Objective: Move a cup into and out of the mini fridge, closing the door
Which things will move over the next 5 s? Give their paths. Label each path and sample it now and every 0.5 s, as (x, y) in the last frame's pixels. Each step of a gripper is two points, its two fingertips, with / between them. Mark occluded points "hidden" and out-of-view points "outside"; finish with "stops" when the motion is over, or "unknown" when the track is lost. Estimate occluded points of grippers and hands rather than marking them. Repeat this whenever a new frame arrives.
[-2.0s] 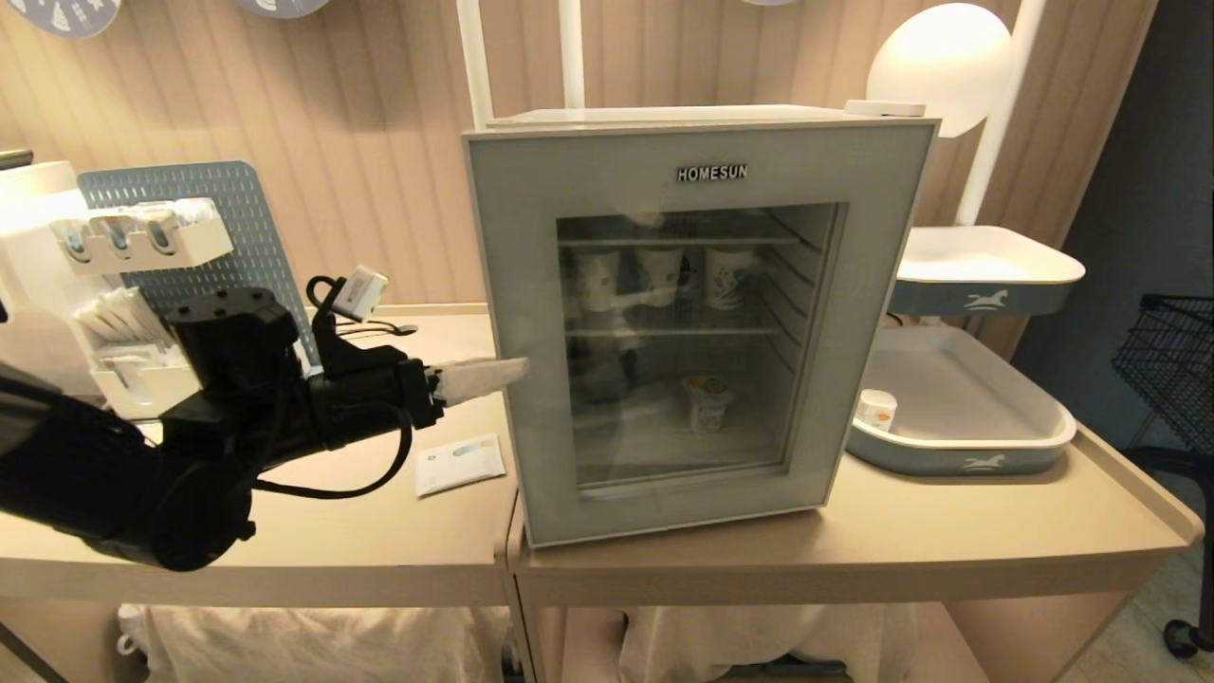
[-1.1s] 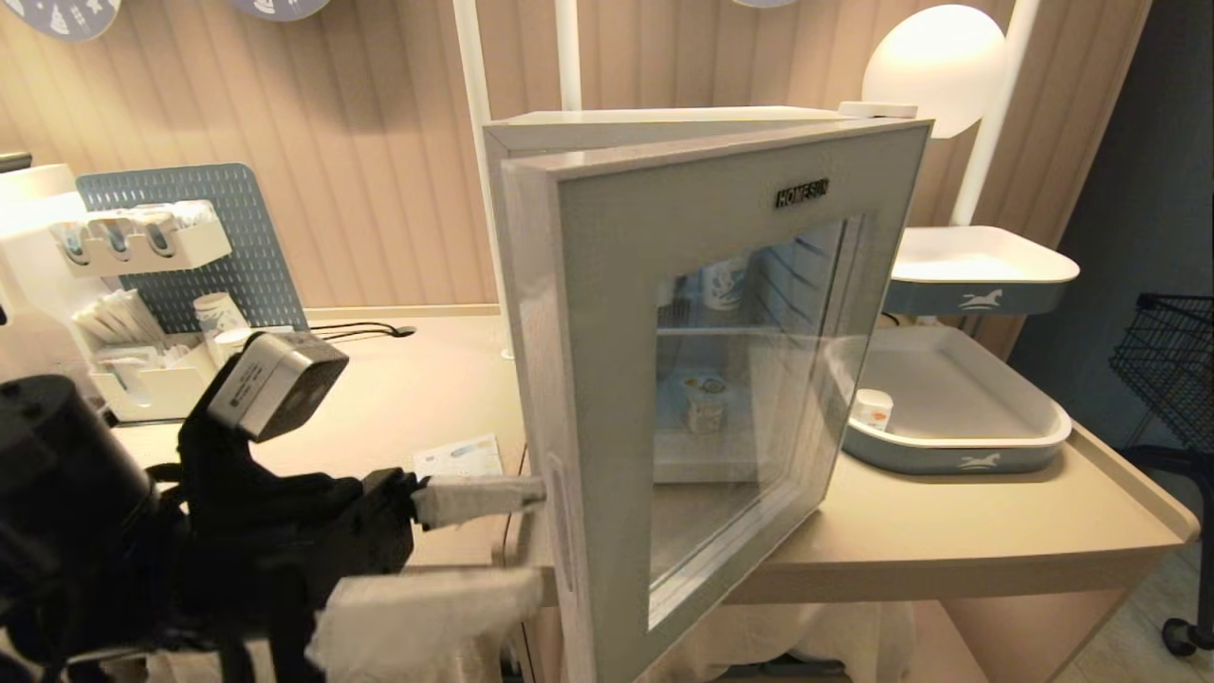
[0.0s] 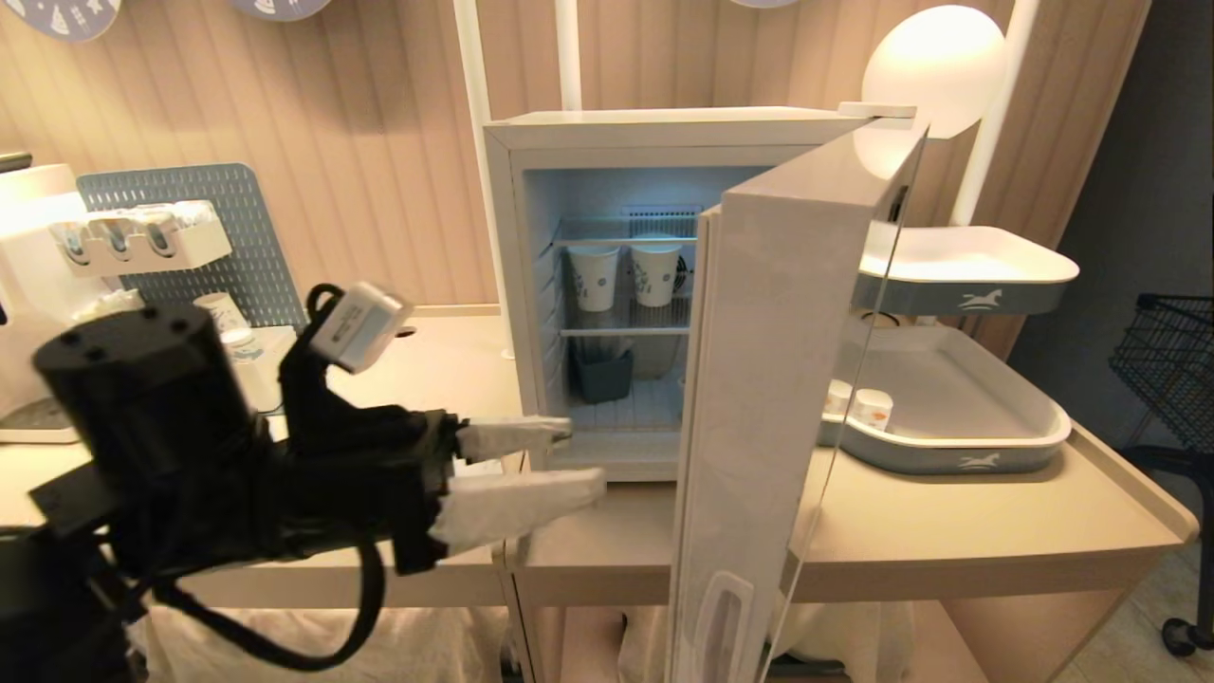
mini fridge glass door: (793, 408) (998, 417) (1030, 409) (1036, 410) (1038, 412) (1038, 412) (1038, 412) (1038, 412) (1038, 412) (1020, 399) (1001, 380)
small yogurt cup with printed lid: hidden (706, 402) (706, 402) (706, 402) (706, 402) (706, 402) (706, 402) (706, 402) (706, 402) (700, 389) (697, 369)
robot's left gripper: (577, 427)/(615, 485) (796, 513)/(906, 653) (634, 424)/(707, 456) (187, 296)/(229, 241) outside outside outside outside outside outside outside

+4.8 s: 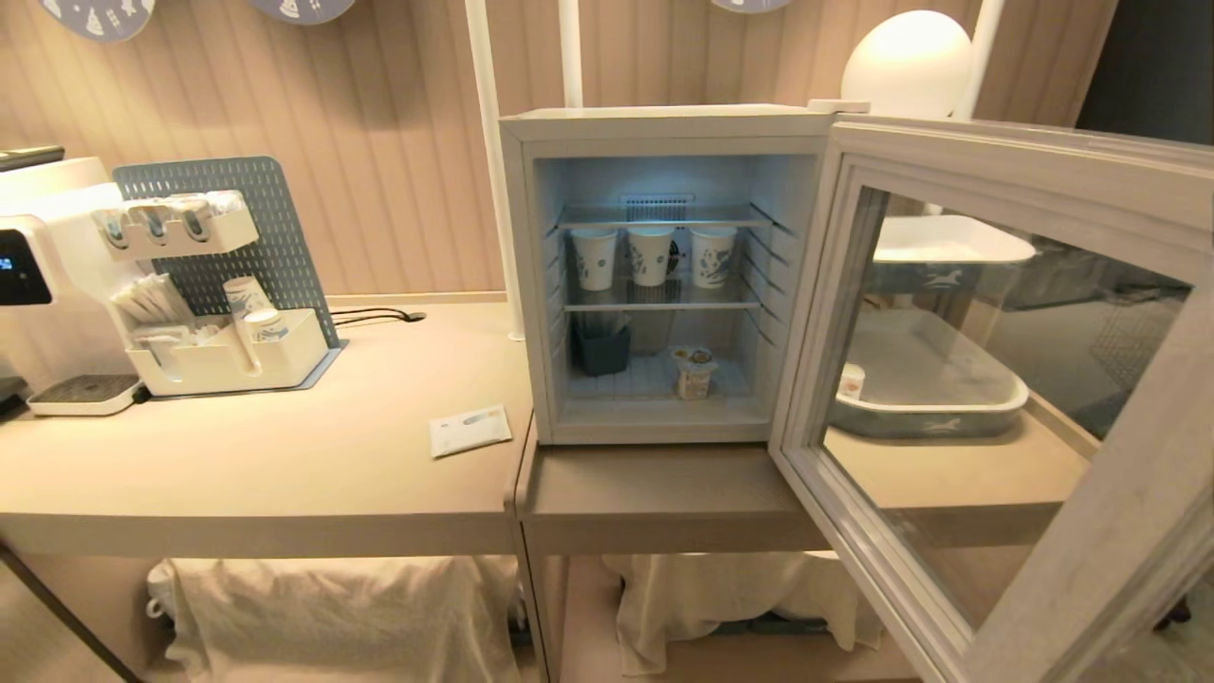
mini fridge glass door: (998, 383) (1006, 376) (1033, 369) (1079, 360) (1102, 355) (1117, 360) (1131, 372) stops
small yogurt cup with printed lid: (692, 372) (704, 366) (736, 362) (797, 360) (835, 360) (857, 371) (876, 391) stops
robot's right gripper: outside outside outside outside outside outside outside outside (1041, 467)/(1044, 467) (911, 448)/(936, 448) (879, 398)/(939, 398)

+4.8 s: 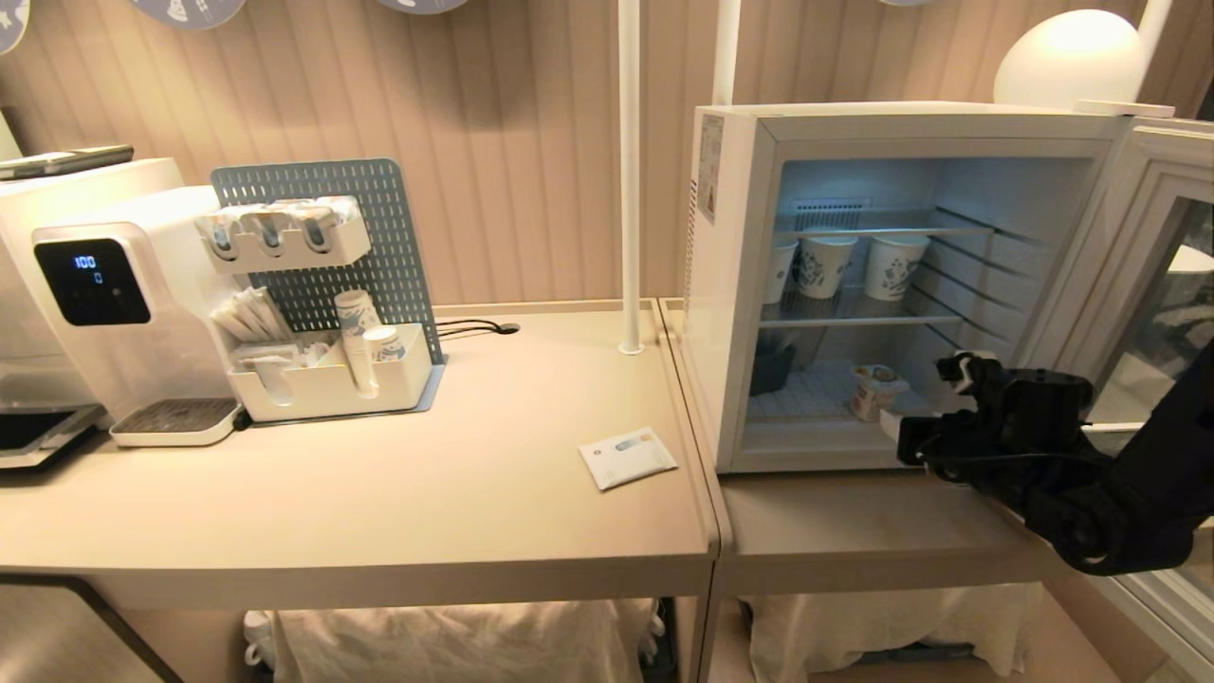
small yogurt cup with printed lid: (874, 391) (876, 391) (877, 391) (886, 395) (923, 414) (960, 433) hidden hidden hidden hidden hidden
robot's right gripper: (884, 419)/(933, 418) (864, 388)/(931, 387) (846, 387)/(916, 384) (852, 386)/(894, 384) (876, 389)/(903, 388) (903, 423)/(935, 421) (1039, 469)/(1079, 461) outside stops

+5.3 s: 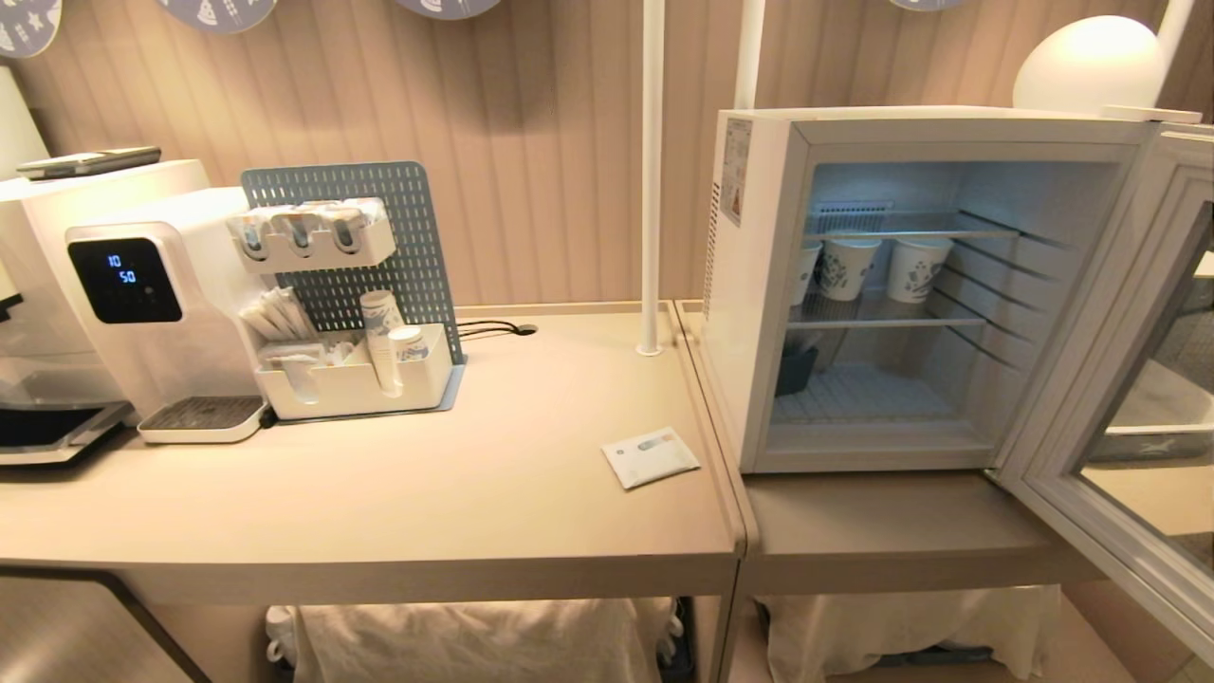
mini fridge glass door: (1140, 370) (1170, 374) (1189, 408) (1204, 452) hidden hidden hidden hidden hidden hidden hidden
small yogurt cup with printed lid: hidden hidden hidden hidden hidden hidden (1119, 556) (1068, 521) (1016, 487) (974, 458) (967, 454)
robot's right gripper: outside outside outside outside outside outside (1085, 552)/(1129, 553) (976, 459)/(1012, 463) (978, 438)/(1018, 444) (957, 439)/(1030, 448) (942, 443)/(1028, 453)

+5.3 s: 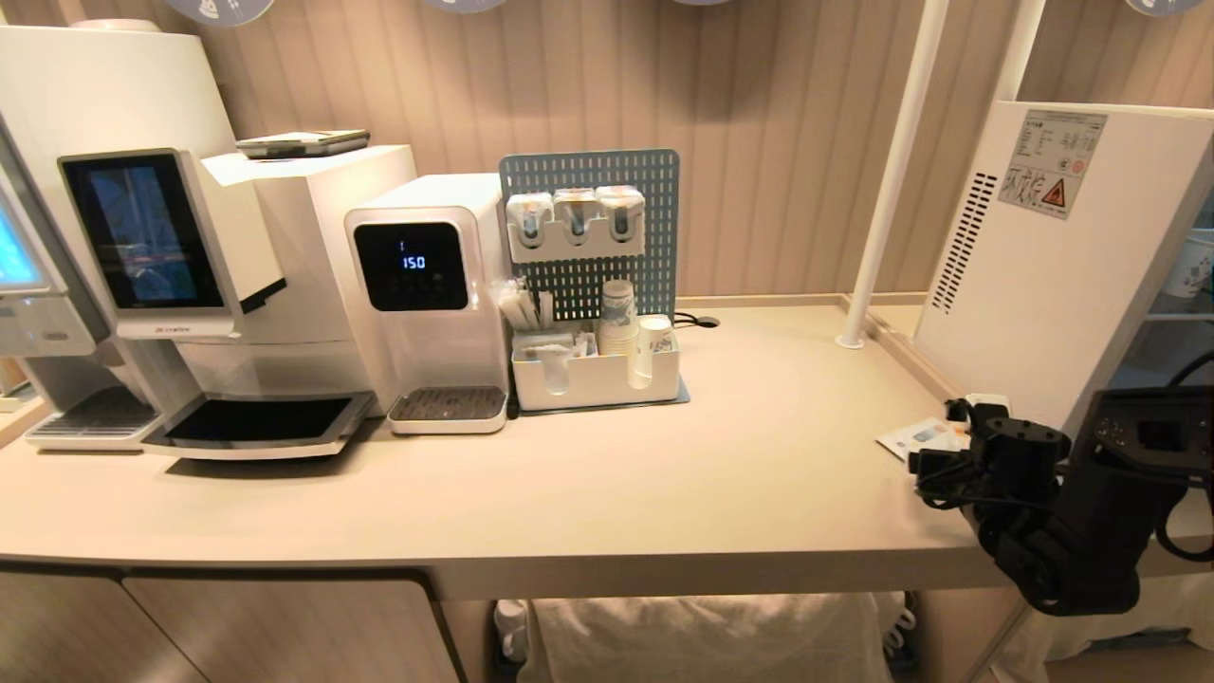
mini fridge glass door: hidden hidden hidden hidden hidden hidden hidden (1198, 400) (1185, 374) (1166, 360) (1145, 351)
small yogurt cup with printed lid: (964, 452) (964, 455) (964, 455) (964, 455) (964, 455) (961, 453) (929, 423) (897, 410) (836, 413) (772, 414) (708, 415)
robot's right gripper: (913, 443)/(998, 449) (907, 438)/(981, 440) (1029, 419)/(1033, 419) outside stops

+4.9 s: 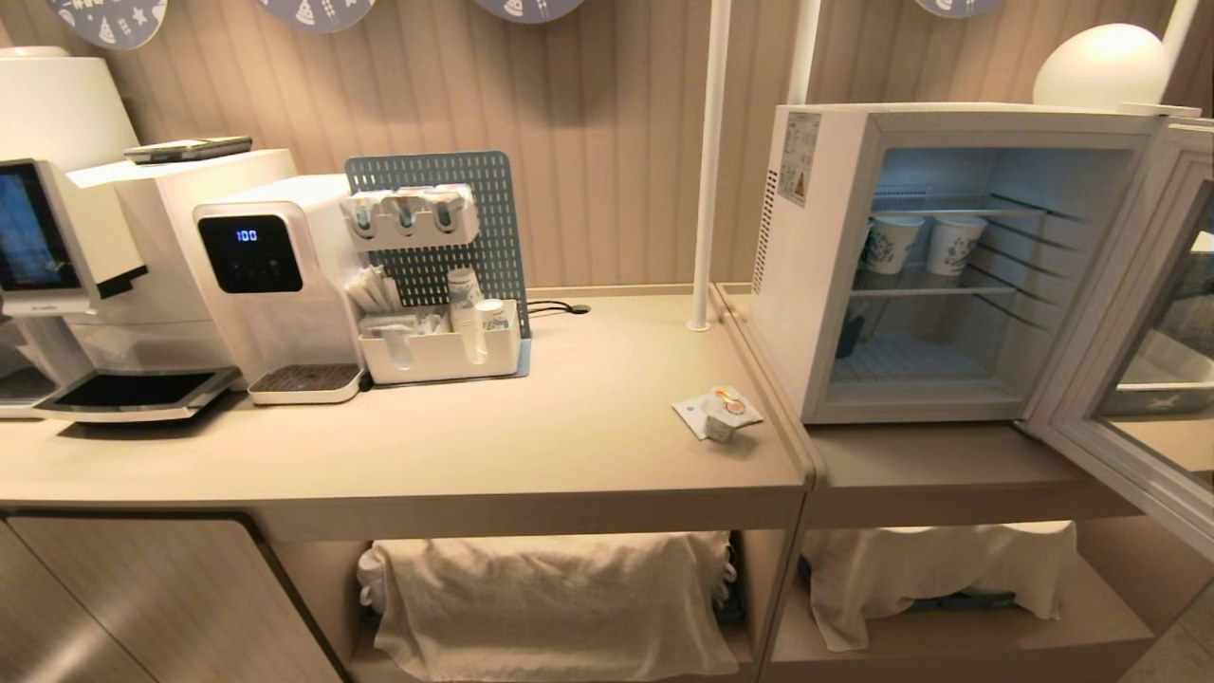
mini fridge glass door: (1151, 351) (1128, 351) (1094, 354) (1042, 361) (988, 368) (915, 374) (918, 372) (919, 372) (917, 372) (852, 378) (675, 340)
small yogurt cup with printed lid: (725, 414) (662, 417) (595, 419) (531, 421) (467, 423) (417, 425) stops
robot's right gripper: outside outside outside outside outside outside outside (1173, 435)/(1175, 437) (1029, 435)/(1029, 437) (873, 404)/(874, 406) (676, 300)/(678, 301)

